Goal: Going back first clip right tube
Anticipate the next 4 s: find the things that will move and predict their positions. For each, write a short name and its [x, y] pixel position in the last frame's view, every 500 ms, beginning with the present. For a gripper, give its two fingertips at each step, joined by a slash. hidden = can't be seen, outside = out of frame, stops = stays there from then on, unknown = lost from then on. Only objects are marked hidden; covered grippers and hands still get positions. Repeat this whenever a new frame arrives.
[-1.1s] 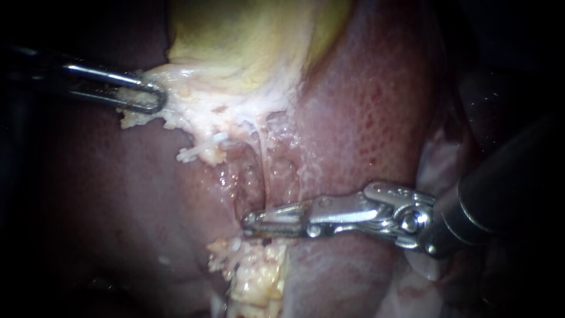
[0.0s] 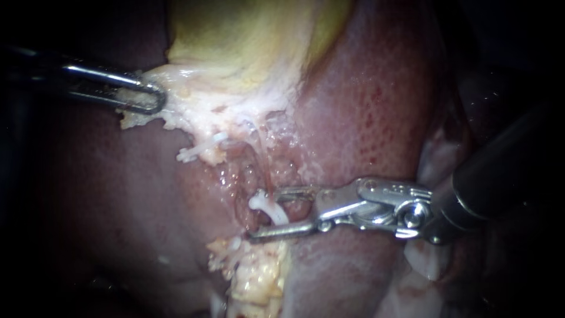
white surgical clip: [268, 208] [280, 207] [282, 209] [271, 212] [269, 212] [268, 211] [272, 212] [278, 214] [282, 216]
yellow-green gallbladder: [242, 64] [242, 64] [242, 64] [242, 64] [242, 64] [242, 64] [247, 66] [254, 70] [260, 72]
left gripper: [165, 97]/[162, 105] [164, 97]/[161, 105] [164, 97]/[161, 105] [165, 97]/[161, 105] [165, 97]/[162, 105] [165, 97]/[162, 105] [176, 104]/[172, 112] [190, 112]/[185, 120] [200, 118]/[196, 126]
right gripper: [275, 193]/[248, 237] [284, 193]/[264, 236] [285, 193]/[271, 237] [273, 196]/[253, 243] [274, 193]/[258, 240] [280, 188]/[277, 233] [299, 180]/[300, 227] [321, 170]/[324, 221] [339, 163]/[343, 216]

